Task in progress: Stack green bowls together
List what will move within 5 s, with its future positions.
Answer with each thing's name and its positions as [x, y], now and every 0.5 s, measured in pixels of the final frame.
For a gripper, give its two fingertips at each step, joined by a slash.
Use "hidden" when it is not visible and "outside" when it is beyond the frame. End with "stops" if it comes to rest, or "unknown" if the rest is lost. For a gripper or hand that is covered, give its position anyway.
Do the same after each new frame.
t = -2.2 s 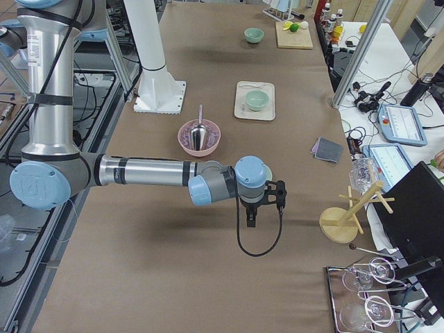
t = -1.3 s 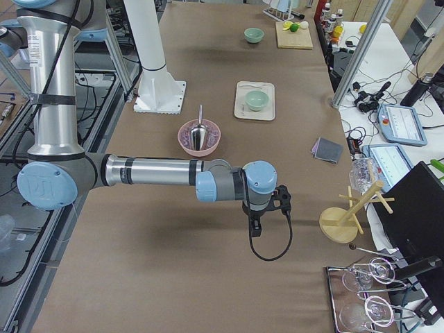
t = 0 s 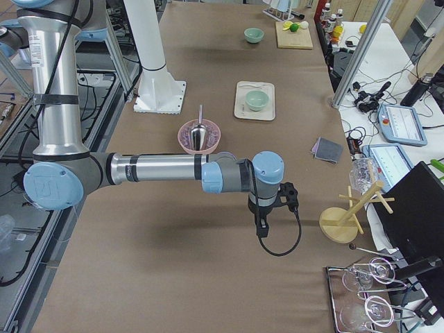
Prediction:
green bowl: hidden hidden [257, 176] [257, 176] [257, 176] [257, 176] [257, 176] [258, 168] [262, 135] [264, 105] [261, 97]
left gripper: [262, 237]/[263, 234] [262, 234]/[262, 230] [262, 215]/[262, 211] [261, 207]/[261, 202] [259, 203]/[260, 196] [258, 199]/[259, 190] [257, 196]/[257, 189] [257, 185]/[257, 179] [262, 149]/[262, 145] [263, 116]/[263, 113] [258, 105]/[260, 103]

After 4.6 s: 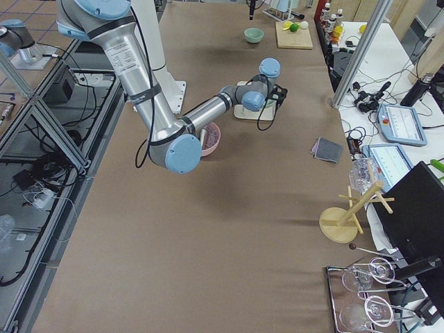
green bowl: [254, 35] [254, 35] [254, 35] [254, 35] [254, 35] [255, 36] [258, 39] [261, 42] [261, 53] [258, 69] [256, 84]
left gripper: [262, 108]/[263, 105] [257, 104]/[258, 102] [252, 100]/[254, 98] [252, 101]/[254, 98] [254, 104]/[256, 100] [260, 112]/[262, 106] [263, 126]/[265, 120] [266, 140]/[268, 134] [264, 161]/[265, 154] [260, 184]/[261, 177] [256, 207]/[256, 201]
right gripper: [251, 20]/[252, 17] [251, 21]/[252, 18] [251, 21]/[252, 19] [252, 23]/[252, 21] [253, 26]/[253, 23] [254, 31]/[255, 29] [257, 35]/[258, 32] [260, 38]/[261, 36] [259, 49]/[260, 47] [256, 64]/[257, 62] [254, 79]/[254, 76]

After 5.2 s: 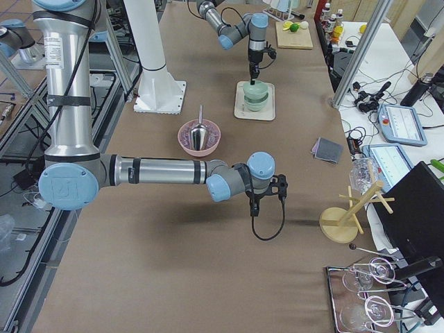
left gripper: [255, 216]/[255, 210] [254, 217]/[254, 211] [253, 219]/[253, 212] [254, 222]/[254, 216] [254, 226]/[254, 220] [254, 233]/[254, 226] [255, 240]/[255, 233] [257, 240]/[257, 233] [260, 239]/[260, 232] [263, 237]/[263, 230] [267, 233]/[268, 226]
right gripper: [253, 85]/[253, 82] [254, 80]/[255, 77] [255, 75]/[256, 71] [252, 43]/[253, 40] [250, 14]/[250, 11] outside outside outside outside outside outside

